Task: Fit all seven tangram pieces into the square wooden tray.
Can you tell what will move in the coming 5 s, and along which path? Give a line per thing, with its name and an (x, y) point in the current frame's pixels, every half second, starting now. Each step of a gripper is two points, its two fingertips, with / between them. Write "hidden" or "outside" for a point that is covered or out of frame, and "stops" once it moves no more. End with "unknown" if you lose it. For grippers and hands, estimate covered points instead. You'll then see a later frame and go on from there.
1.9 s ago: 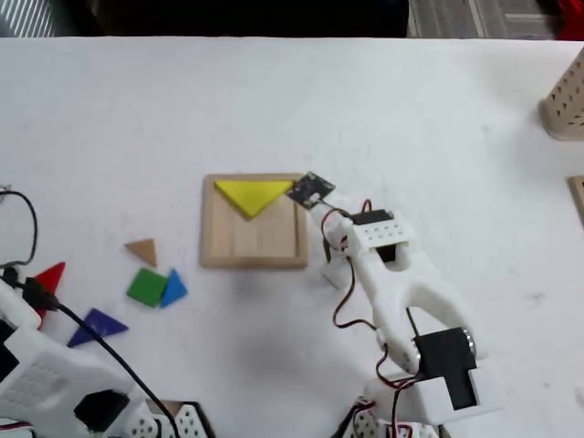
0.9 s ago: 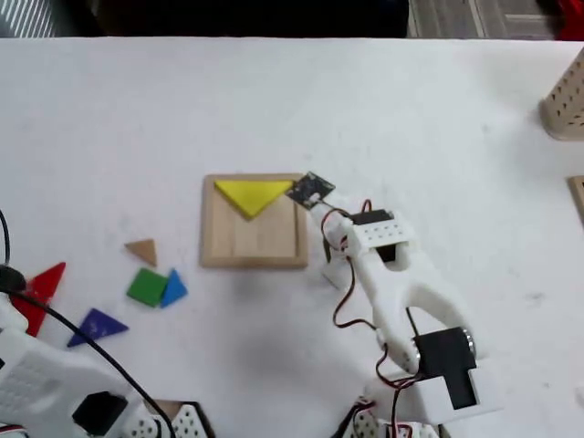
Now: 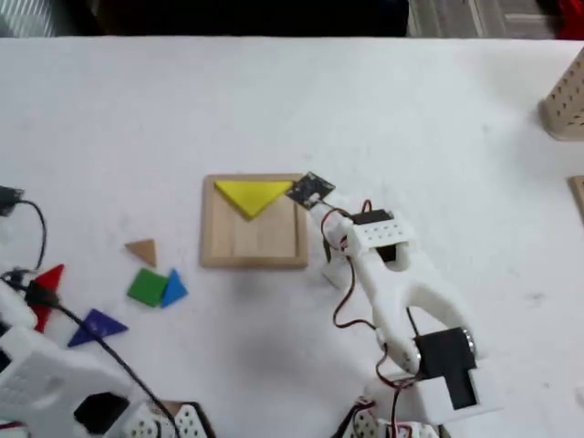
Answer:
red large triangle: (39, 299) (40, 299) (62, 318) (71, 323) (76, 327) (83, 330) (90, 334) (98, 340) (101, 343) stops
purple medium triangle: (97, 328) (97, 328) (97, 328) (101, 329) (105, 332) (114, 335) (123, 339) (134, 341) stops
left gripper: (20, 315)/(50, 306) (23, 317)/(55, 308) (44, 333)/(75, 324) (51, 338)/(82, 328) (55, 340)/(86, 332) (62, 345)/(91, 336) (69, 349)/(96, 340) (76, 353)/(100, 345) (80, 353)/(104, 342) (81, 355)/(107, 345) (83, 359)/(109, 351)

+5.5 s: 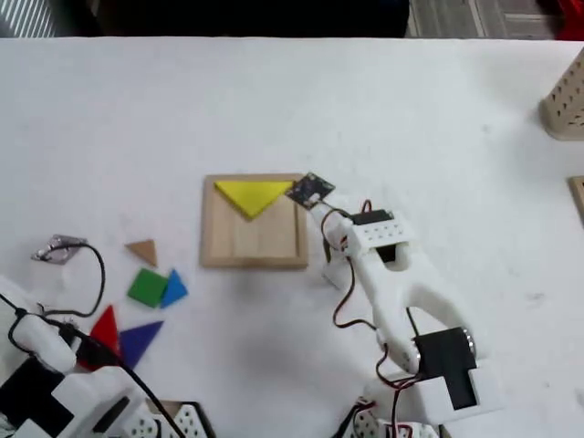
red large triangle: (104, 345) (123, 356) stops
purple medium triangle: (137, 341) (149, 339) stops
left gripper: (84, 363)/(111, 356) (94, 369)/(105, 364) (92, 368)/(102, 363) (92, 365)/(104, 359) (103, 360)/(118, 354) (100, 356)/(115, 349) (94, 357)/(106, 350) (90, 358)/(101, 352) (84, 357)/(96, 351) (79, 355)/(91, 350) outside
right gripper: (325, 273)/(328, 261) (325, 273)/(328, 261) (325, 273)/(328, 261) (325, 273)/(328, 261) (325, 273)/(328, 261) (325, 273)/(328, 261) (325, 273)/(328, 261) (325, 273)/(328, 261) (325, 274)/(328, 262) (325, 275)/(328, 263) (296, 293)/(300, 282)

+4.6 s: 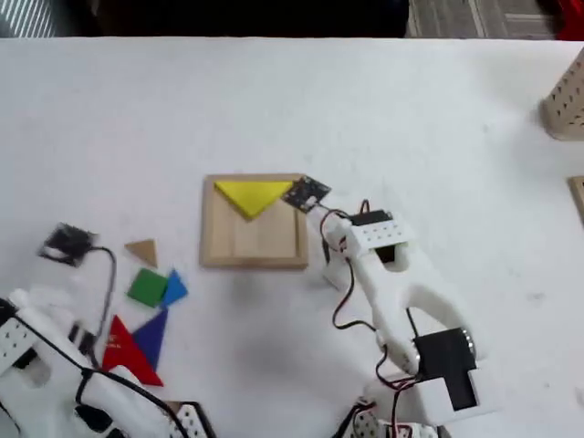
purple medium triangle: (151, 338) (151, 338) (151, 338) (151, 338) (151, 338) (153, 335) (155, 328) (157, 326) (158, 325) hidden hidden
blue small triangle: (173, 289) (173, 289) (173, 289) (173, 289) (173, 289) (175, 285) (178, 276) stops
right gripper: (325, 275)/(328, 263) (288, 298)/(293, 287) (252, 322)/(257, 311) (218, 341)/(223, 330) (187, 355)/(192, 343) (164, 359)/(169, 346) (154, 351)/(161, 338) (150, 357)/(157, 343) (147, 359)/(154, 344) (145, 354)/(153, 338) (143, 348)/(151, 333)

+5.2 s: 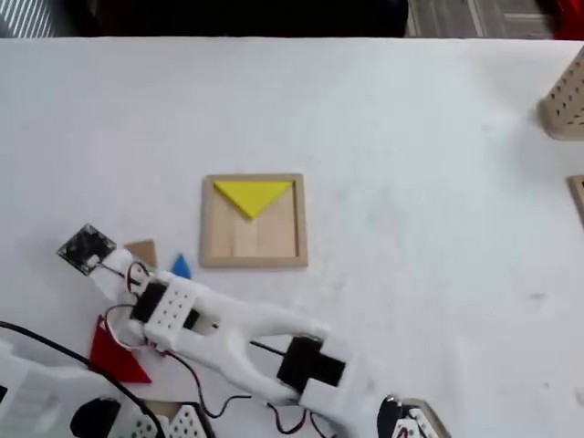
red large triangle: (113, 358) (111, 357) (107, 356) (106, 354) (106, 354) (105, 354) (104, 353) (102, 347) (99, 338) (99, 331) (99, 328)
right gripper: (142, 346)/(151, 330) (137, 366)/(145, 347) (129, 360)/(139, 340) (128, 345)/(139, 325) (121, 360)/(134, 329) (110, 356)/(129, 297) (97, 350)/(121, 299) (97, 338)/(122, 288) (102, 321)/(128, 268) (97, 347)/(121, 296) (98, 344)/(120, 284)

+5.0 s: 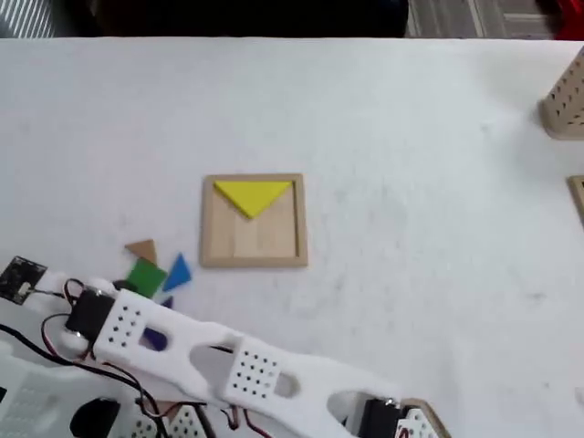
red large triangle: (99, 328) (95, 316) (92, 303) (90, 297) (90, 297) (90, 296) (90, 293) (90, 290) (89, 290) (87, 295) (86, 298)
right gripper: (98, 344)/(120, 284) (95, 338)/(118, 279) (92, 333)/(115, 274) (92, 329)/(115, 270) (90, 331)/(115, 275) (86, 329)/(118, 277) (81, 326)/(121, 279) (76, 324)/(124, 282) (76, 320)/(128, 281) (82, 314)/(134, 276) (94, 310)/(139, 273)

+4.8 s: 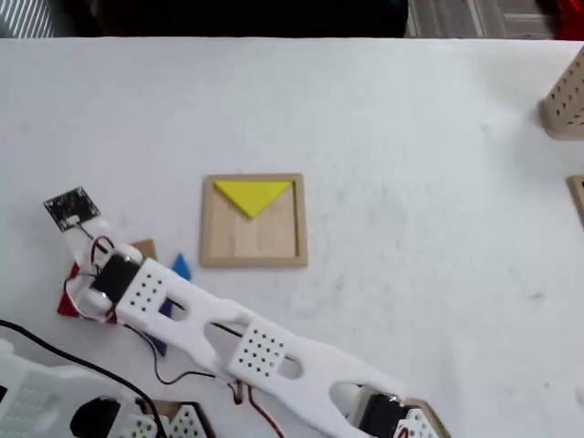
red large triangle: (85, 298) (87, 298) (87, 298) (89, 295) (118, 249) (120, 242) stops
tan small triangle: (144, 250) (145, 249) (145, 249) (145, 249) (153, 245) (155, 243) hidden hidden (156, 242) stops
left gripper: outside outside outside outside outside outside outside (36, 280)/(54, 264) (96, 274)/(138, 252) (105, 261)/(142, 237) (119, 244)/(146, 227)
right gripper: (86, 310)/(137, 274) (106, 308)/(142, 271) (84, 339)/(117, 307) (82, 328)/(117, 297) (113, 285)/(146, 258) (101, 309)/(134, 279) (109, 294)/(141, 264) (146, 258)/(170, 230) (257, 238)/(253, 219) (358, 305)/(360, 288) (380, 327)/(381, 310)

